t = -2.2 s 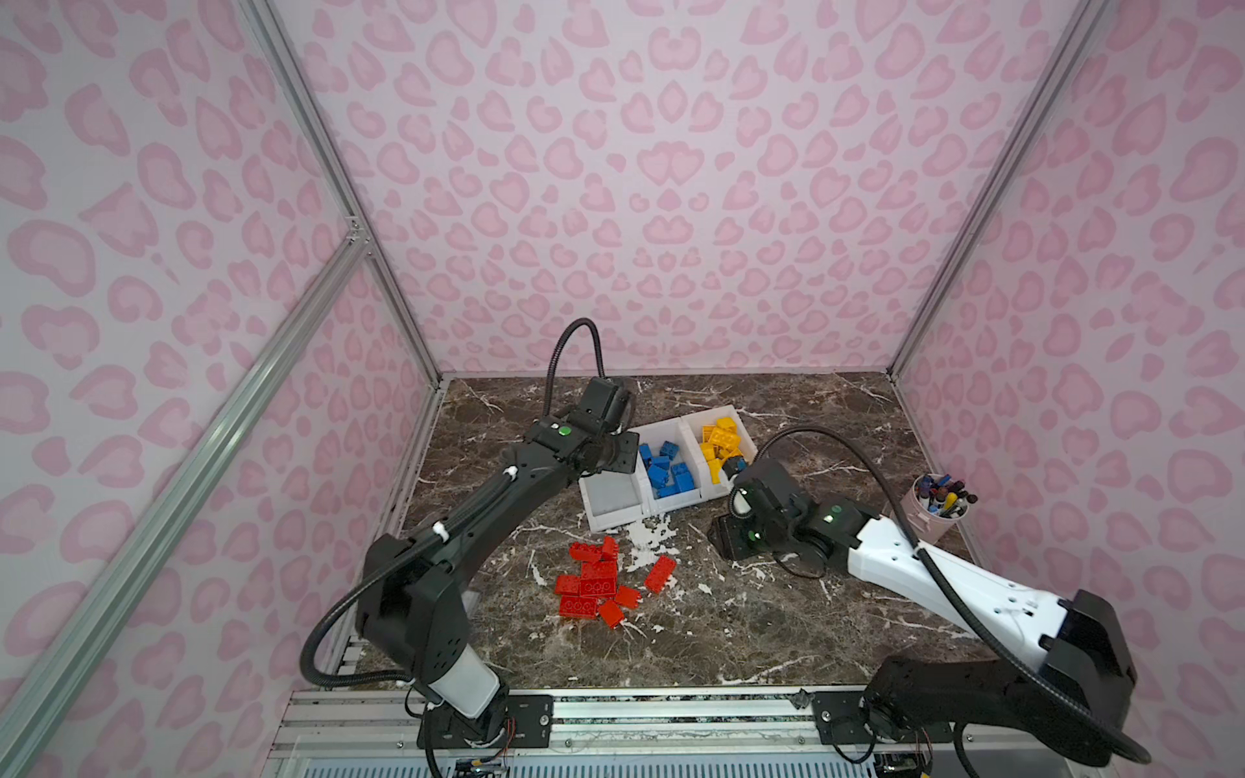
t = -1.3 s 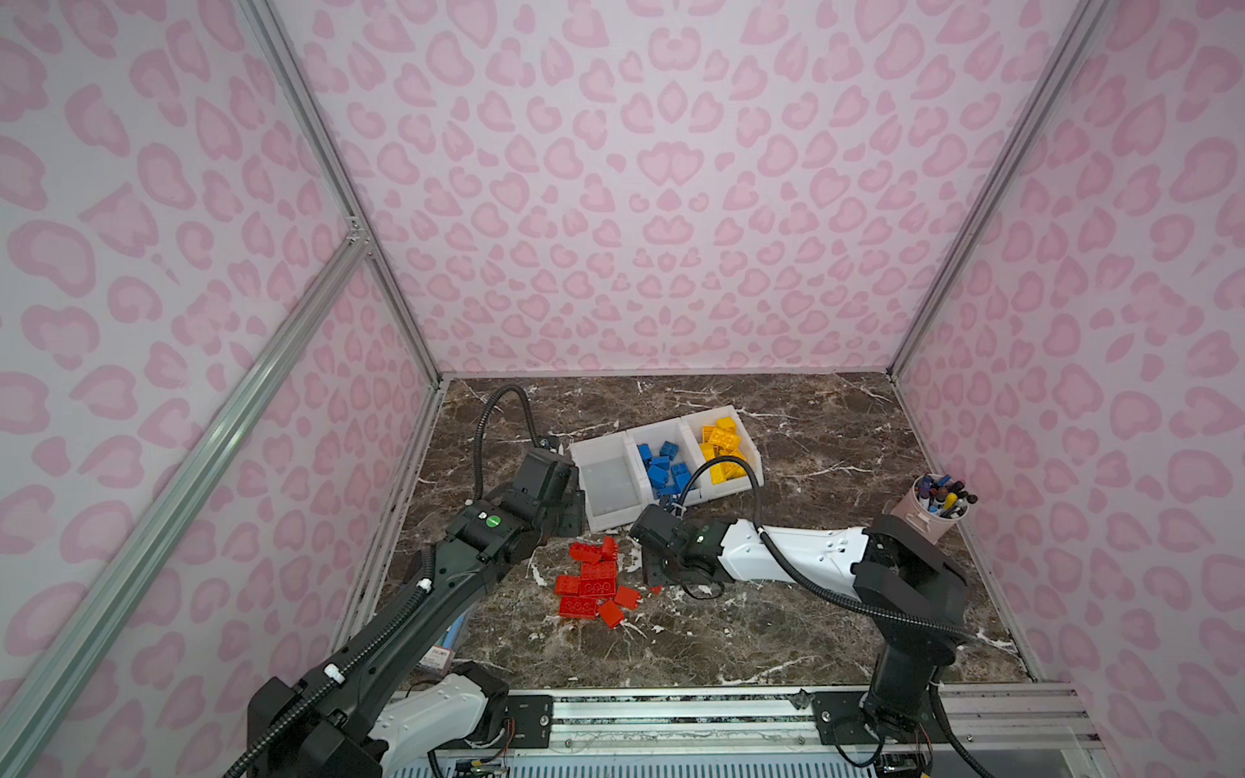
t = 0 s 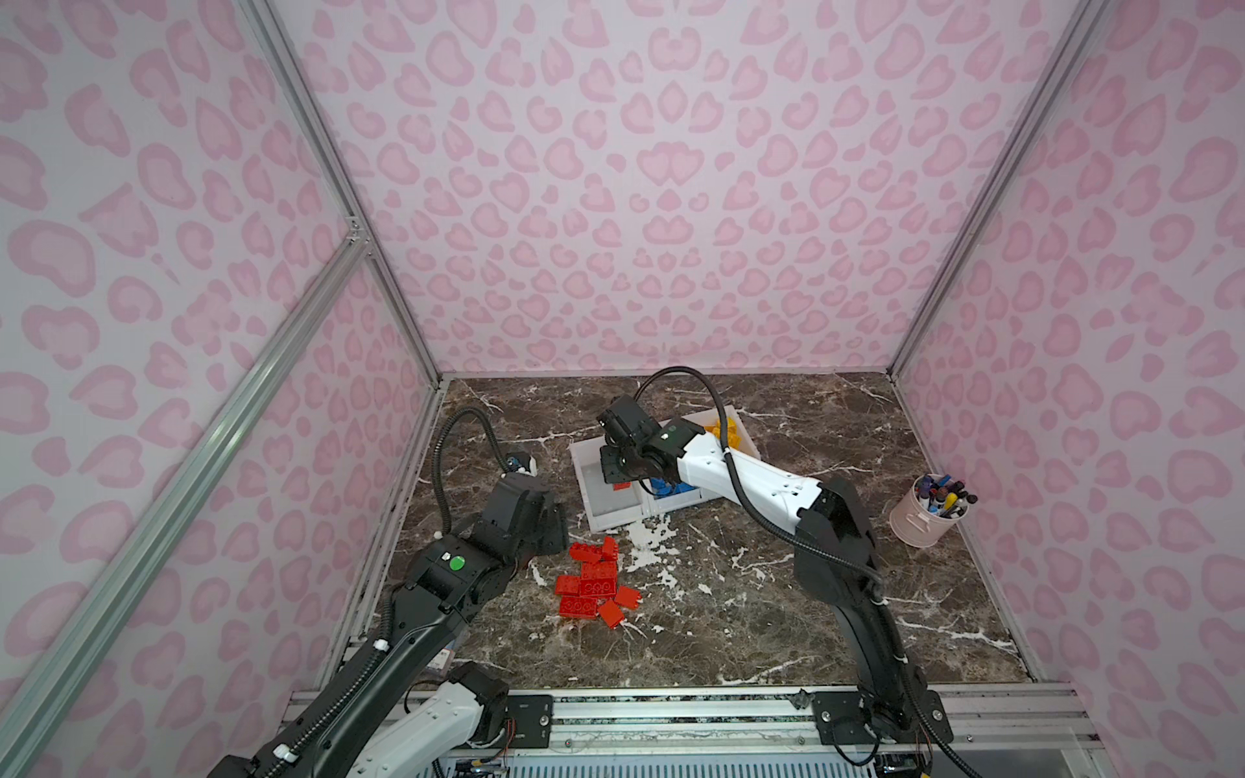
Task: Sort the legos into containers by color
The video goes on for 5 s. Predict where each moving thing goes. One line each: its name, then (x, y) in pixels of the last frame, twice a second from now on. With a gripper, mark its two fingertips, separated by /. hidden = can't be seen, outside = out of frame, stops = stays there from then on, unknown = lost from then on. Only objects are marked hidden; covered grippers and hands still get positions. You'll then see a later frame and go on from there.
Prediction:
red lego brick: (580, 607) (580, 607) (580, 607) hidden hidden hidden hidden (609, 541) (628, 484) stops
robot's left gripper: (526, 516)/(564, 513) (521, 528)/(559, 523) (501, 531)/(549, 519) (472, 540)/(519, 518) (474, 546)/(520, 524) (475, 547)/(521, 524) (477, 548)/(523, 526) (494, 550)/(534, 530) (502, 553)/(541, 535) (526, 549)/(564, 539) (578, 563)/(615, 564)
robot's right gripper: (607, 467)/(620, 465) (593, 472)/(614, 468) (611, 499)/(636, 487) (577, 591)/(595, 566) (561, 617)/(575, 590) (570, 624)/(580, 603) (586, 613)/(592, 599) (622, 499)/(632, 491) (612, 475)/(629, 468) (621, 447)/(645, 439) (686, 488)/(710, 484)

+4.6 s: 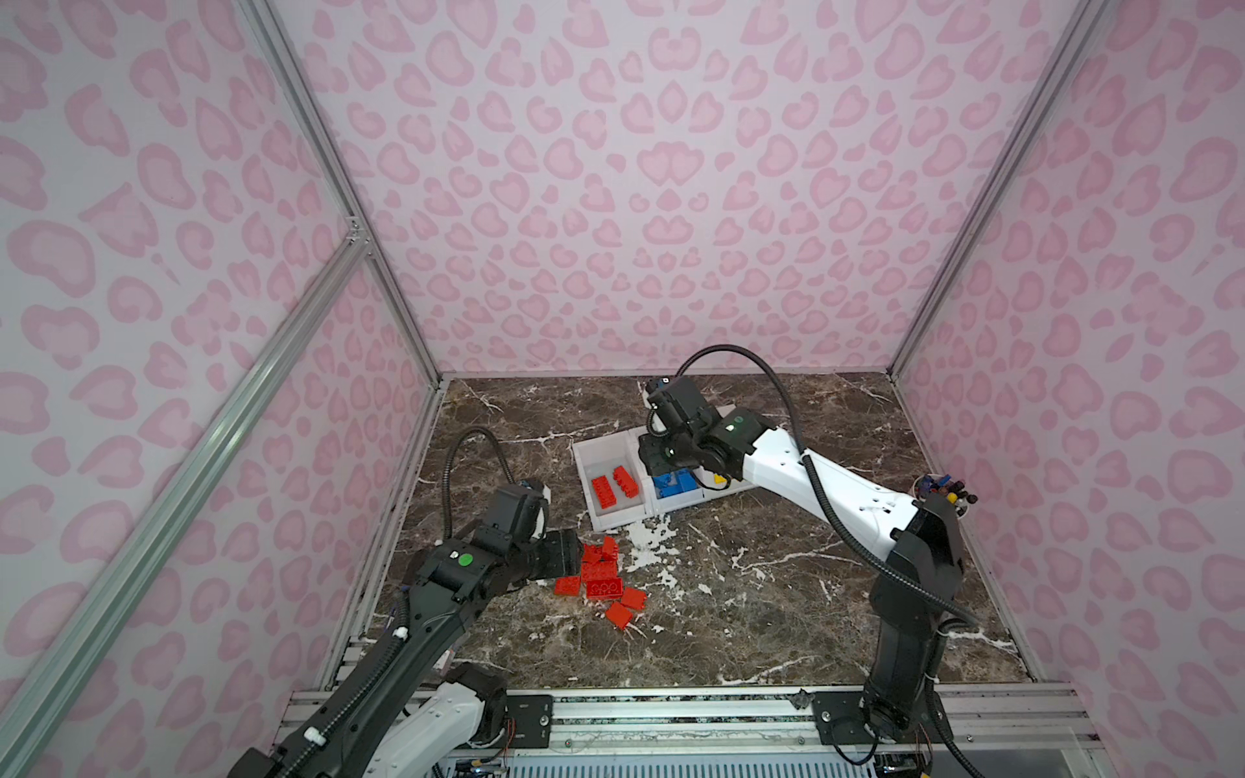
robot's left gripper: (545, 554)/(583, 549) (587, 563)/(623, 565) (597, 571)/(631, 576) (599, 576)/(633, 583) (594, 592)/(627, 598) (590, 598)/(623, 604) (597, 608)/(629, 616) (602, 601)/(627, 607) (598, 589)/(628, 596) (598, 605)/(629, 612) (606, 593)/(635, 601)
robot's right gripper: (641, 454)/(665, 447) (692, 493)/(716, 490) (693, 500)/(716, 497) (692, 501)/(715, 498) (692, 503)/(716, 500) (691, 504)/(714, 501) (692, 503)/(715, 501) (693, 505)/(717, 503) stops

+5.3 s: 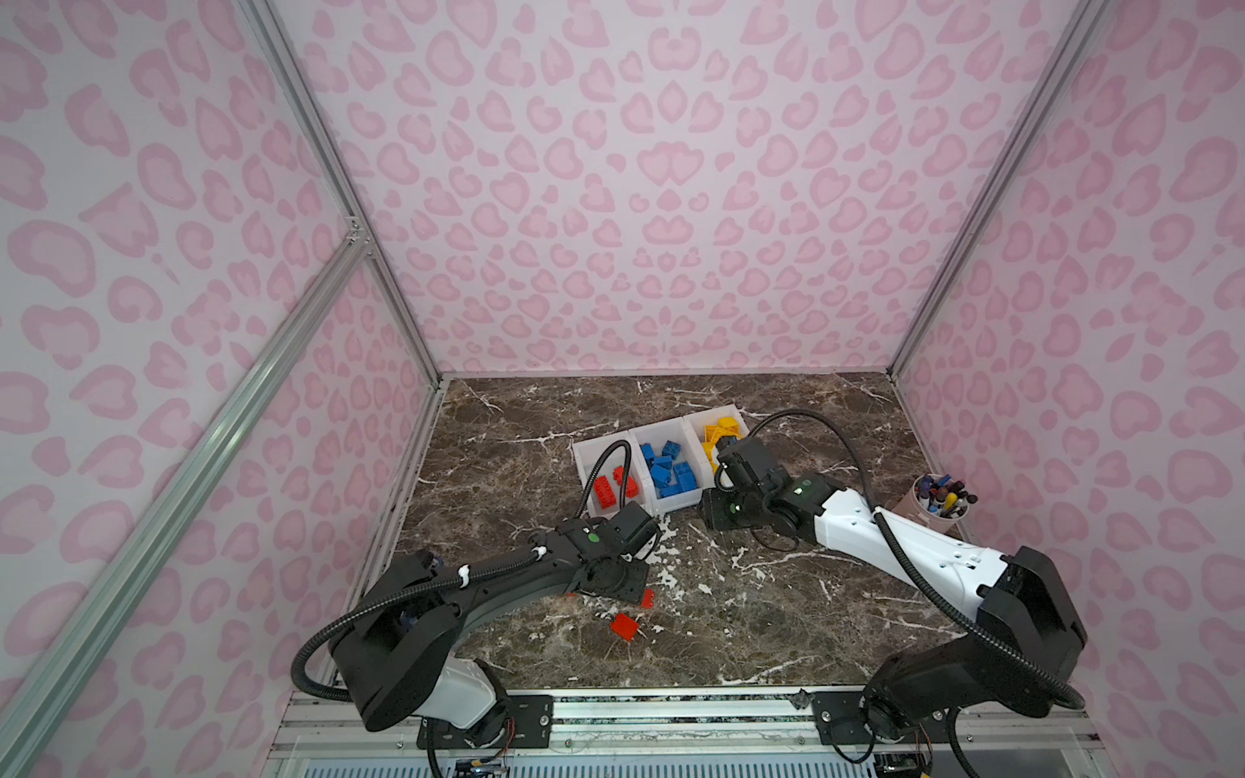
small red lego brick: (642, 599) (646, 599) (646, 599) (646, 599) (717, 641) (763, 665) stops
robot's left gripper: (610, 581)/(640, 589) (593, 584)/(632, 586) (595, 590)/(636, 578) (600, 594)/(638, 579) (611, 586)/(636, 576) (615, 564)/(648, 553) (601, 517)/(638, 507) (534, 499)/(572, 480) (524, 518)/(561, 498) (522, 530)/(559, 510) (522, 547)/(559, 527)
robot's right gripper: (699, 510)/(722, 508) (699, 510)/(722, 508) (697, 515)/(720, 511) (703, 518)/(726, 514) (707, 515)/(729, 512) (718, 516)/(741, 513) (726, 567)/(752, 561) (617, 579)/(640, 562) (616, 596)/(629, 584) (615, 498)/(626, 491) (591, 472)/(610, 463)

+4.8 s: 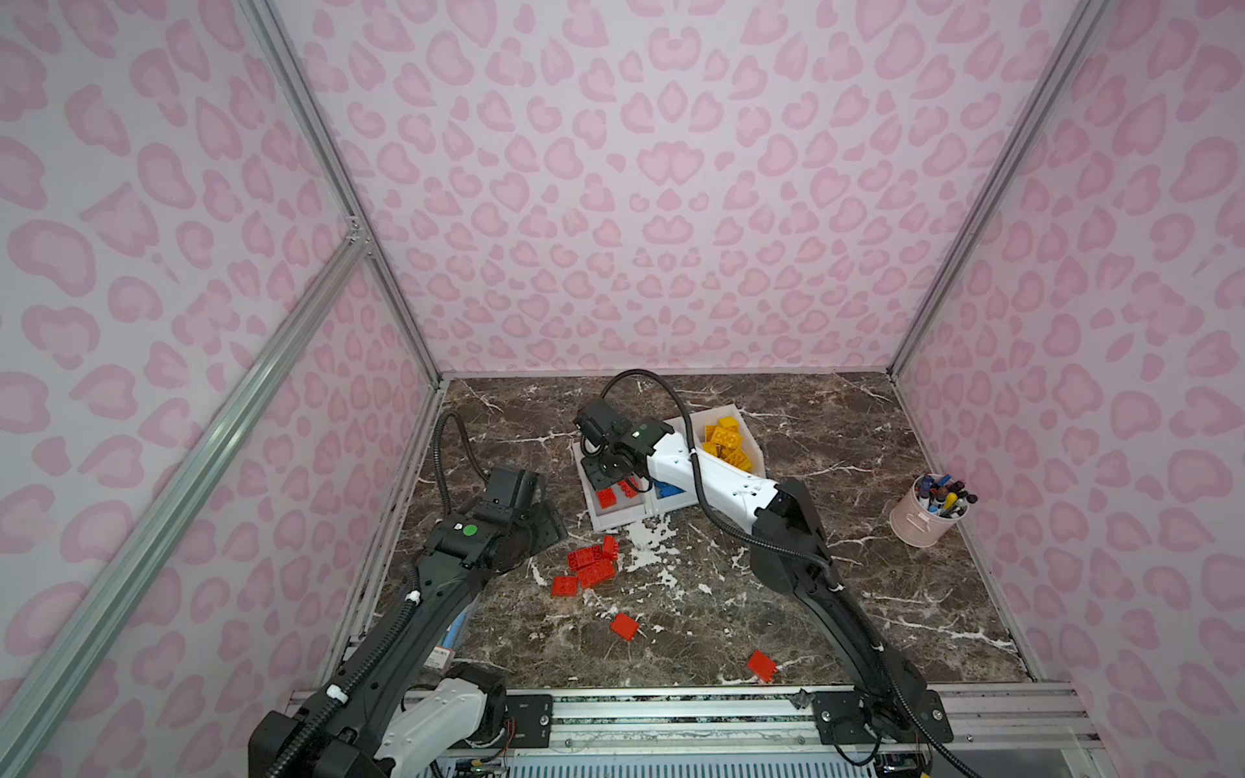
small red lego brick: (609, 548) (609, 548) (609, 548) (609, 548) (609, 548) hidden hidden (609, 498) stops
robot's left gripper: (522, 543)/(559, 522) (521, 560)/(558, 539) (526, 583)/(562, 564) (540, 594)/(579, 576) (521, 568)/(557, 542) (515, 577)/(552, 552) (515, 577)/(552, 551) (515, 579)/(552, 554) (530, 581)/(568, 563) (541, 588)/(580, 576) (520, 587)/(557, 562)
robot's right gripper: (595, 473)/(607, 468) (596, 462)/(622, 451) (645, 499)/(671, 488) (668, 518)/(694, 510) (608, 544)/(630, 529) (595, 550)/(613, 534) (602, 550)/(613, 539) (601, 482)/(616, 471) (616, 475)/(640, 459) (657, 515)/(682, 503) (621, 608)/(644, 586)

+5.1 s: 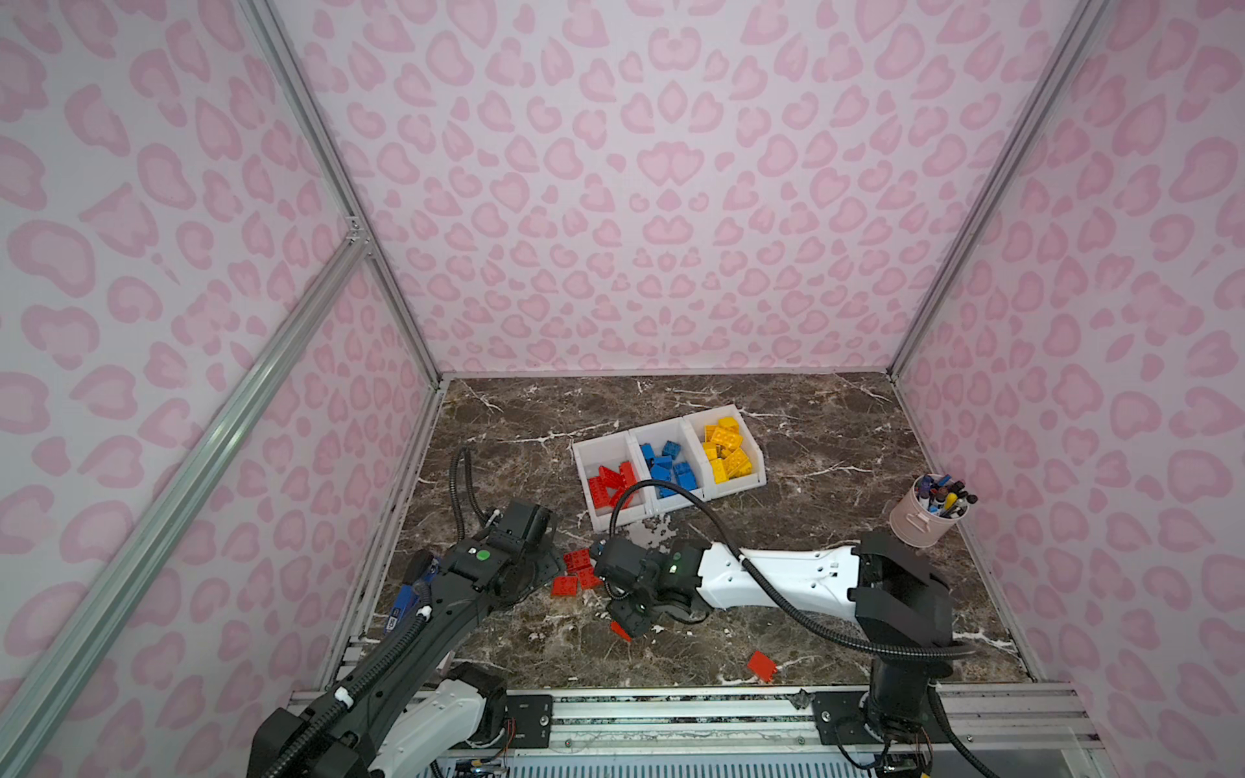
small red lego brick: (624, 626) hidden hidden hidden (597, 473) stops
small red lego brick: (763, 665) (763, 665) (763, 665) (763, 665) (763, 665) (763, 665) hidden hidden hidden (622, 478) (622, 478)
robot's right gripper: (618, 617)/(640, 595) (616, 639)/(632, 620) (613, 528)/(624, 519) (607, 478)/(631, 462) (714, 590)/(742, 575) (746, 663)/(774, 646) (749, 675)/(773, 660) (729, 620)/(743, 613) (620, 476)/(632, 468) (606, 464)/(633, 449) (643, 497)/(671, 482)

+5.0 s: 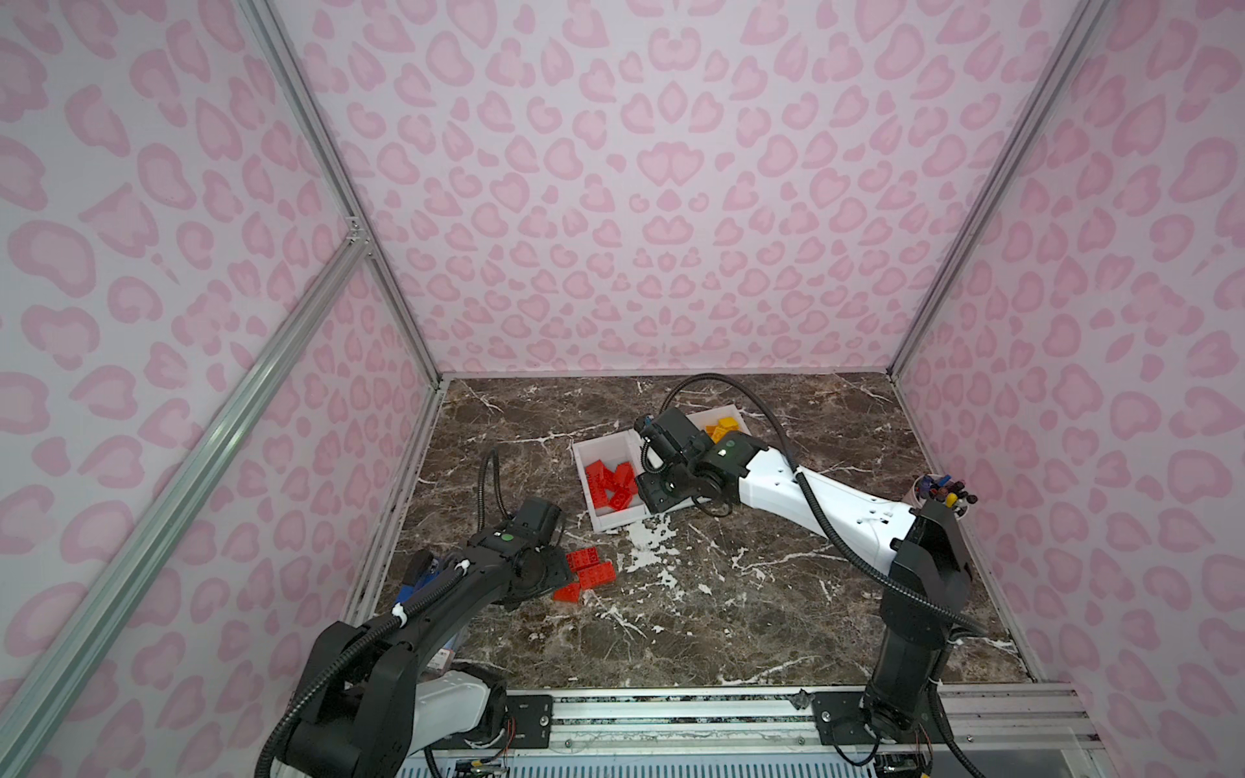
small red lego brick: (566, 591) (568, 596) (568, 597) (568, 597) hidden hidden hidden hidden (613, 492) hidden hidden
robot's left gripper: (524, 594)/(561, 576) (535, 599)/(571, 584) (494, 578)/(534, 551) (473, 572)/(511, 540) (469, 573)/(507, 540) (469, 573)/(507, 540) (477, 583)/(514, 549) (483, 583)/(518, 550) stops
robot's right gripper: (640, 494)/(668, 479) (642, 525)/(668, 509) (574, 576)/(595, 551) (562, 593)/(581, 567) (559, 612)/(575, 586) (566, 603)/(573, 591) (591, 498)/(601, 489) (602, 479)/(613, 472) (603, 479)/(615, 472) (598, 504)/(620, 486) (596, 577)/(610, 552)

